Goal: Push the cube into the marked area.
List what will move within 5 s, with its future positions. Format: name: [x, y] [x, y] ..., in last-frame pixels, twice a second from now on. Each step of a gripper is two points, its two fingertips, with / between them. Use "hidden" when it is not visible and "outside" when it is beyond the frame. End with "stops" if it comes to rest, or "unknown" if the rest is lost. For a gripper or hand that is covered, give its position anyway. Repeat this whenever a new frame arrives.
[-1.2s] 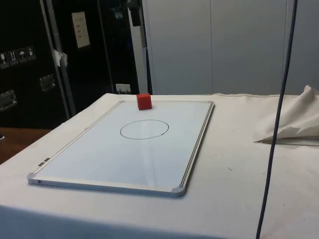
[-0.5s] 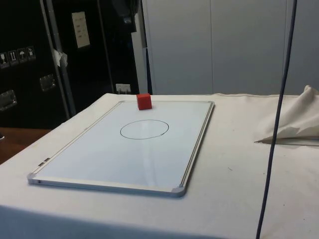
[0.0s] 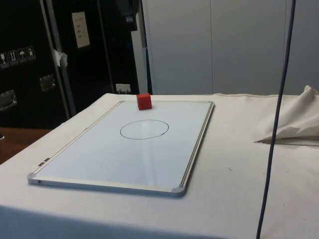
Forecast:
robot gripper: [132, 30]/[133, 30] [132, 39]/[132, 39] [134, 50]/[135, 49] [137, 59]/[138, 58] [136, 66]/[136, 65] [135, 73]/[135, 72] [139, 79]/[140, 79] [144, 86]/[145, 85] [144, 91]/[145, 91] [144, 96]/[145, 96] [144, 100]/[145, 99]

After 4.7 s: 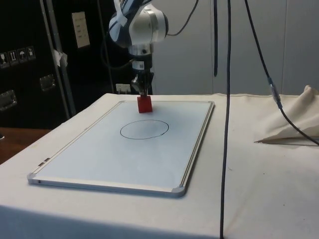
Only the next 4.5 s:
red cube: [145, 105] [143, 106] [142, 108] [141, 110] [145, 111] [147, 113] [148, 117] [150, 121] stops
robot gripper: [144, 99]/[145, 98] [144, 100]/[145, 100] [141, 102]/[141, 101] [135, 104]/[136, 103] [141, 104]/[142, 104] [146, 105]/[146, 105] [146, 109]/[146, 108] [150, 111]/[150, 111] [150, 105]/[151, 105] [148, 90]/[148, 90]

